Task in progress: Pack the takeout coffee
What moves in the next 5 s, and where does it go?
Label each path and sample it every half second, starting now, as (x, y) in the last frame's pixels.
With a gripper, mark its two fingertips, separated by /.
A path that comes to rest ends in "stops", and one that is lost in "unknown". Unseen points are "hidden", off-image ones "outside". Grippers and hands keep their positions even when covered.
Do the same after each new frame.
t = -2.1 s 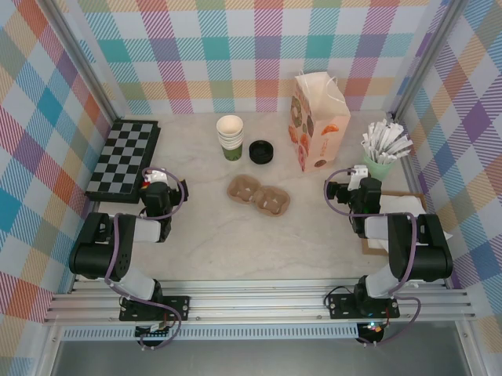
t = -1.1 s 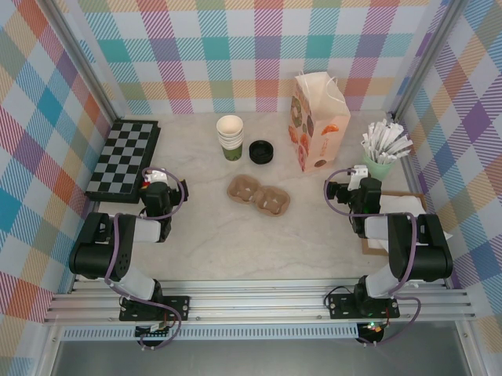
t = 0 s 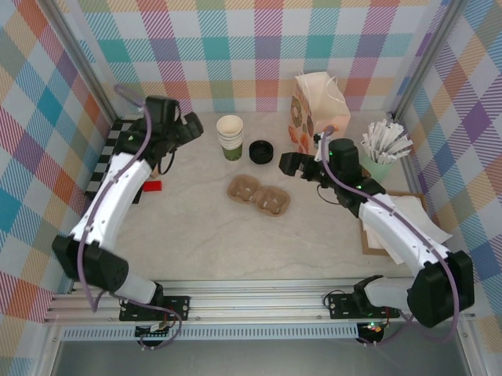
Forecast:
green paper cup: (231, 132) (231, 132) (231, 132) (232, 132) (233, 131) (232, 126) (228, 113) (223, 137) (229, 202) (246, 213) (248, 207)
robot's left gripper: (165, 138)/(193, 125) (202, 123)/(221, 116) (212, 129)/(223, 126) (218, 129)/(221, 128) (220, 128)/(220, 128) (219, 124)/(219, 124) (217, 112)/(217, 112) (192, 113)/(192, 113) (219, 218)/(219, 218) (232, 206)/(232, 206) (236, 202)/(236, 202)
robot's right gripper: (282, 158)/(304, 162) (270, 160)/(294, 165) (274, 163)/(298, 168) (275, 163)/(300, 169) (277, 163)/(302, 168) (274, 162)/(299, 167) (270, 156)/(294, 162) (266, 161)/(287, 168) (259, 157)/(277, 165) (252, 155)/(265, 151) (251, 154)/(259, 148)

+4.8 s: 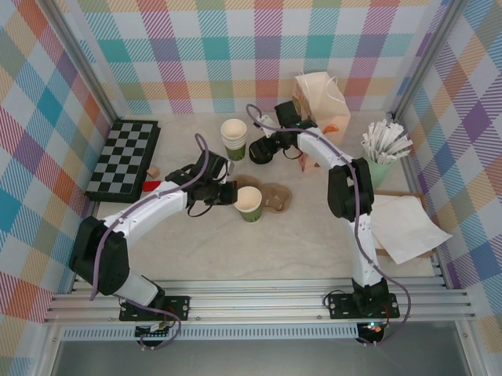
green paper cup: (249, 204) (248, 211) stops
robot's left gripper: (235, 197)/(235, 197) (234, 203)/(236, 203) (233, 203)/(238, 204) (233, 203)/(239, 204) (233, 204)/(240, 204) (232, 203)/(241, 203) (228, 201)/(244, 202) (225, 202)/(246, 203) (219, 200)/(243, 200) (203, 199)/(229, 194) (203, 200)/(229, 194)
robot's right gripper: (253, 152)/(262, 145) (251, 159)/(259, 152) (254, 157)/(257, 154) (256, 156)/(257, 155) (257, 153)/(258, 151) (257, 155)/(259, 154) (257, 157)/(259, 155) (257, 158)/(259, 156) (255, 158)/(263, 153) stops

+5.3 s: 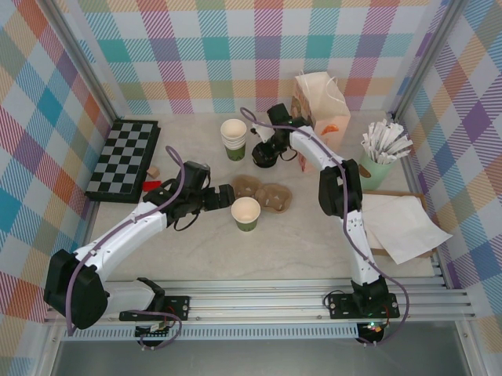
black plastic lid: (264, 154) (265, 153) (265, 151) (271, 156) (269, 174) (266, 177) (266, 177) (265, 177) (267, 168) (267, 147) (263, 136)
robot's left gripper: (202, 200)/(229, 195) (203, 200)/(229, 195) (203, 200)/(229, 195) (208, 195)/(232, 185) (228, 180)/(249, 172) (246, 178)/(260, 173) (255, 180)/(261, 178) (256, 180)/(258, 179) (253, 174)/(254, 173) (262, 159)/(262, 157) (259, 150)/(259, 149)
robot's right gripper: (255, 159)/(261, 155) (256, 157)/(258, 156) (257, 156)/(258, 155) (262, 162)/(263, 162) (264, 184)/(265, 183) (261, 188)/(262, 186) (261, 189)/(262, 187) (260, 188)/(261, 186) (267, 160)/(289, 155) (269, 153)/(284, 159) (270, 146)/(279, 153)

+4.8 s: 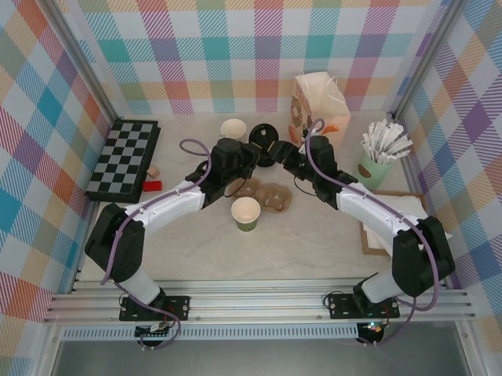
black plastic lid: (264, 137) (263, 136) (264, 135) (269, 123) (261, 133) (253, 143) (247, 150) (245, 154) (240, 160) (238, 190) (241, 204)
robot's left gripper: (259, 151)/(260, 150) (259, 149)/(259, 148) (258, 152)/(259, 150) (211, 169)/(228, 149) (219, 152)/(232, 135) (228, 160)/(236, 150) (232, 159)/(236, 153) (236, 164)/(238, 161) (229, 166)/(229, 166) (226, 201)/(226, 201) (232, 204)/(232, 204)
robot's right gripper: (271, 147)/(281, 155) (265, 144)/(271, 149) (267, 144)/(270, 146) (276, 120)/(279, 118) (259, 129)/(260, 127) (252, 142)/(252, 141) (247, 148)/(247, 148) (244, 151)/(244, 150) (257, 168)/(260, 136) (274, 203)/(297, 204) (264, 206)/(278, 215)

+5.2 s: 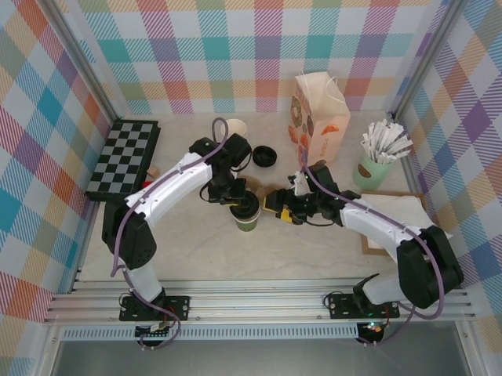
robot's right gripper: (263, 207)/(276, 215) (261, 209)/(271, 217) (260, 211)/(269, 218) (258, 210)/(267, 217) (259, 212)/(264, 215) (260, 216)/(265, 219) (264, 193)/(272, 200) (260, 198)/(266, 204) (257, 204)/(261, 209) (258, 208)/(261, 211) (253, 191)/(258, 195)

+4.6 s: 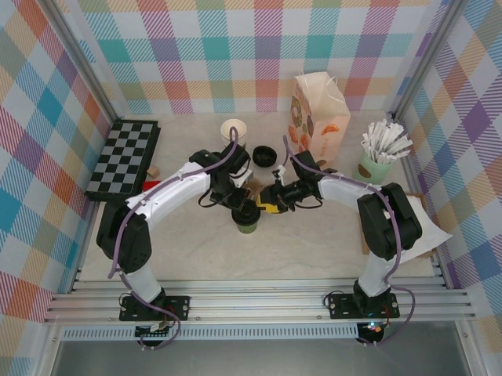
green paper cup: (246, 217) (248, 218) (249, 219) (249, 219) (249, 219) (243, 217) (237, 214) (237, 214) (237, 213) (243, 213) (252, 215)
black plastic lid: (246, 212) (247, 213) (248, 214) (248, 214) (249, 215) (242, 212) (236, 209) (236, 209) (236, 209) (242, 208) (252, 211)
robot's left gripper: (238, 208)/(238, 208) (241, 207)/(241, 207) (241, 208)/(241, 208) (241, 208)/(241, 208) (240, 209)/(240, 209) (230, 200)/(230, 200) (227, 211)/(227, 211) (227, 211)/(227, 211) (227, 210)/(227, 210) (237, 208)/(237, 208) (253, 211)/(254, 211)
robot's right gripper: (257, 205)/(261, 209) (253, 195)/(258, 199) (252, 201)/(258, 206) (251, 202)/(258, 208) (251, 202)/(257, 207) (258, 194)/(274, 205) (254, 214)/(269, 220) (245, 220)/(260, 224) (243, 218)/(258, 222) (258, 202)/(275, 210) (266, 209)/(281, 219)

